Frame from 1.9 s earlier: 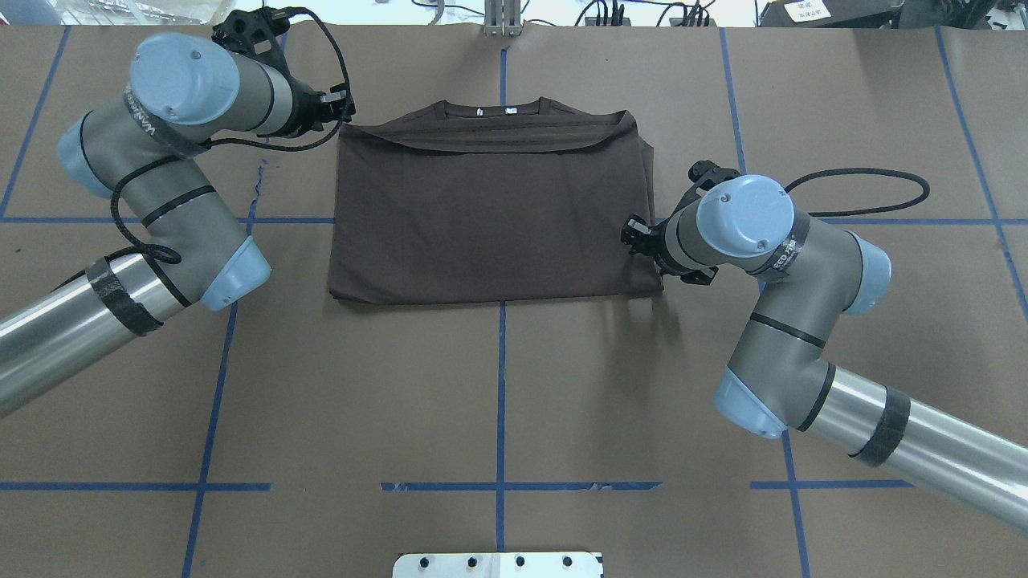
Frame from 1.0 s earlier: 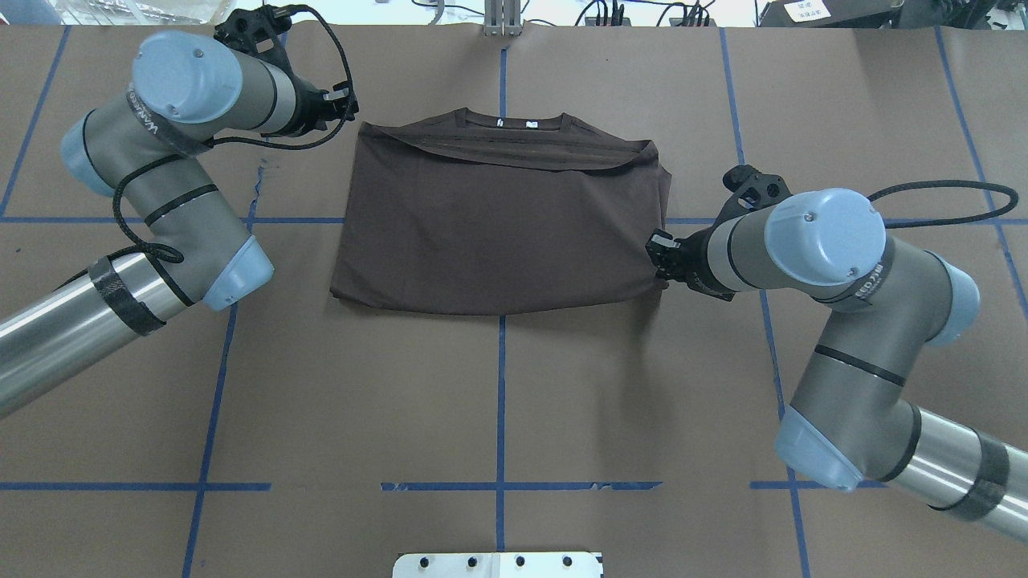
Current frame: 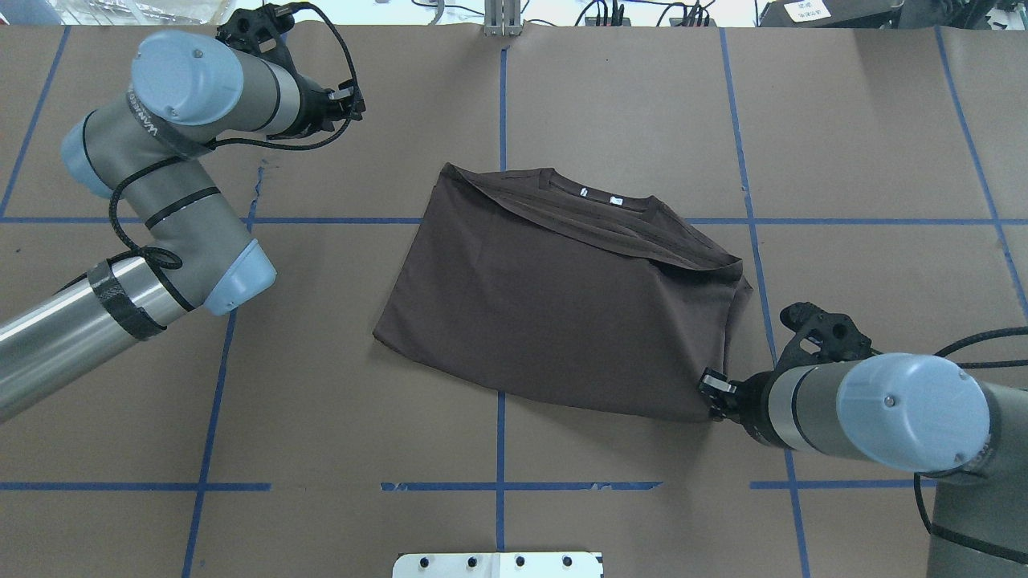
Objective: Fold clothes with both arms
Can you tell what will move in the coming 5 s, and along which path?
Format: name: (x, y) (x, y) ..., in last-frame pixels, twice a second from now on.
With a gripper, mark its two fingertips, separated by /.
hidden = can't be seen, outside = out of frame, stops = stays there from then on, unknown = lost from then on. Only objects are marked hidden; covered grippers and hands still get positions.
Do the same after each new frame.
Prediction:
dark brown T-shirt: (565, 295) (593, 352) (610, 380) (610, 380) (610, 380) (610, 380) (608, 379) (604, 377) (596, 372) (532, 319) (491, 273)
robot's left gripper: (334, 127)/(359, 116) (369, 186)/(395, 173) (401, 276)/(430, 259) (395, 376)/(430, 358) (394, 405)/(428, 389) (394, 396)/(421, 384) (394, 389)/(417, 379) (403, 386)/(416, 379) (397, 342)/(398, 341) (372, 214)/(373, 214) (393, 102)/(393, 102)
robot's right gripper: (717, 409)/(718, 409) (733, 511)/(733, 511) outside (721, 480)/(790, 518) (729, 419)/(794, 460) (728, 418)/(792, 459) (727, 418)/(792, 458) (728, 419)/(792, 458) (727, 418)/(791, 458) (707, 412)/(770, 453) (688, 399)/(750, 441)

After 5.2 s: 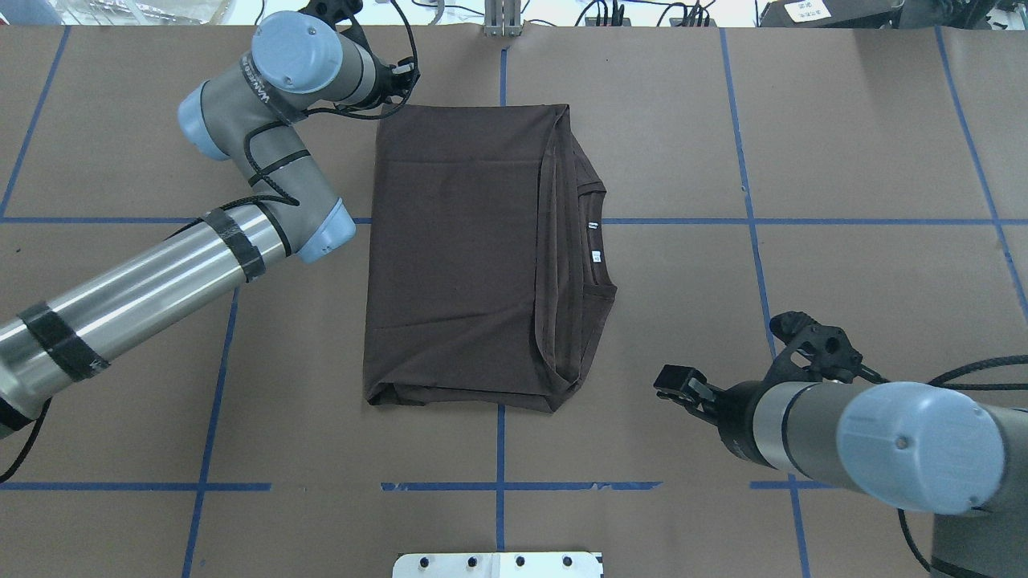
robot's left gripper: (391, 99)/(398, 96) (348, 141)/(373, 130) (342, 149)/(367, 138) (339, 151)/(364, 140) (338, 152)/(363, 140) (338, 153)/(363, 142) (339, 154)/(363, 142) (339, 155)/(364, 143) (340, 155)/(364, 143) (340, 154)/(365, 142) (351, 156)/(374, 141)
robot's right gripper: (663, 391)/(723, 432) (563, 366)/(621, 397) (533, 368)/(594, 375) (560, 365)/(619, 360) (618, 380)/(679, 375) (558, 364)/(613, 384) (545, 365)/(579, 387) (547, 366)/(580, 389) (556, 373)/(573, 384) (563, 377)/(564, 378) (569, 375)/(570, 376)

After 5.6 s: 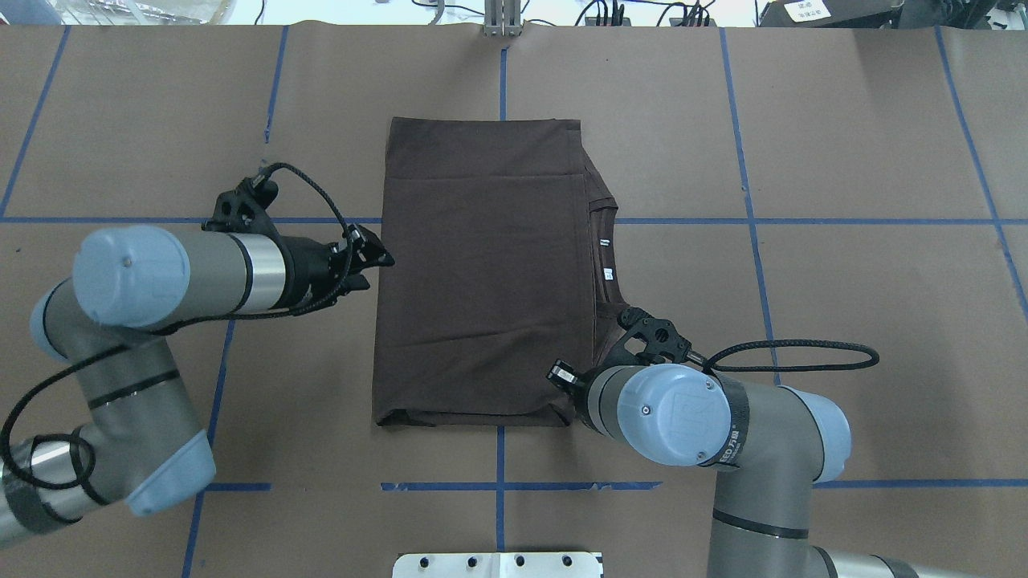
dark brown T-shirt: (493, 273) (494, 274) (495, 275) (495, 276) (495, 276) (496, 277) (502, 297) (513, 335) (524, 360) (524, 311) (526, 297)
robot's left gripper: (369, 280)/(391, 259) (381, 389)/(406, 365) (377, 409)/(403, 385) (376, 417)/(403, 394) (372, 426)/(399, 404) (387, 418)/(391, 415) (377, 423)/(378, 423) (408, 471)/(409, 470) (418, 478)/(419, 477) (421, 364)/(422, 363) (411, 274)/(412, 273)
robot's right gripper: (578, 394)/(579, 395) (578, 396)/(580, 397) (578, 396)/(580, 397) (577, 395)/(579, 396) (577, 395)/(579, 396) (578, 395)/(580, 396) (597, 400)/(598, 401) (608, 448)/(609, 450) (630, 452)/(631, 453) (610, 339)/(612, 341) (598, 265)/(599, 266)

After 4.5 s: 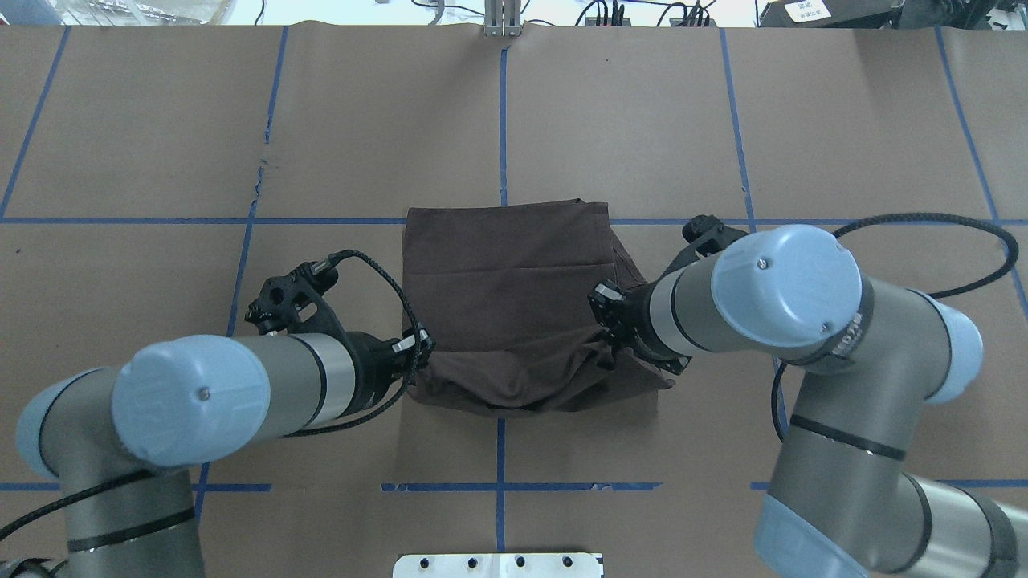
dark brown T-shirt: (524, 310) (527, 297) (521, 287) (522, 277) stops
robot's left gripper: (421, 361)/(422, 360) (411, 272)/(412, 271) (405, 230)/(406, 230) (381, 175)/(402, 166) (354, 186)/(407, 164) (338, 193)/(394, 177) (385, 233)/(431, 218) (457, 275)/(457, 275) (459, 247)/(460, 247) (430, 144)/(431, 144) (370, 118)/(371, 118)
robot's right gripper: (609, 336)/(611, 338) (598, 263)/(599, 264) (584, 224)/(585, 226) (575, 163)/(595, 180) (580, 142)/(627, 179) (590, 188)/(612, 205) (623, 214)/(623, 214) (695, 207)/(697, 208) (713, 207)/(721, 211) (719, 211)/(727, 215) (737, 199)/(750, 205)

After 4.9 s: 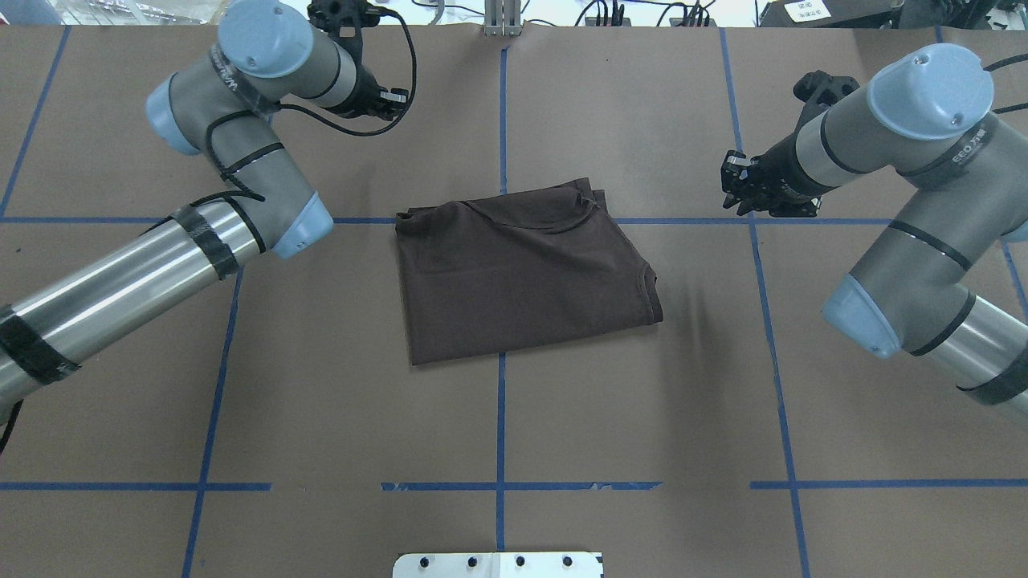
robot's left gripper: (384, 116)/(385, 116) (245, 113)/(245, 113) (27, 87)/(29, 87) outside outside outside outside outside outside outside outside
robot's right gripper: (730, 203)/(742, 209) (819, 171)/(835, 175) (976, 151)/(1002, 154) outside outside outside outside outside outside outside outside

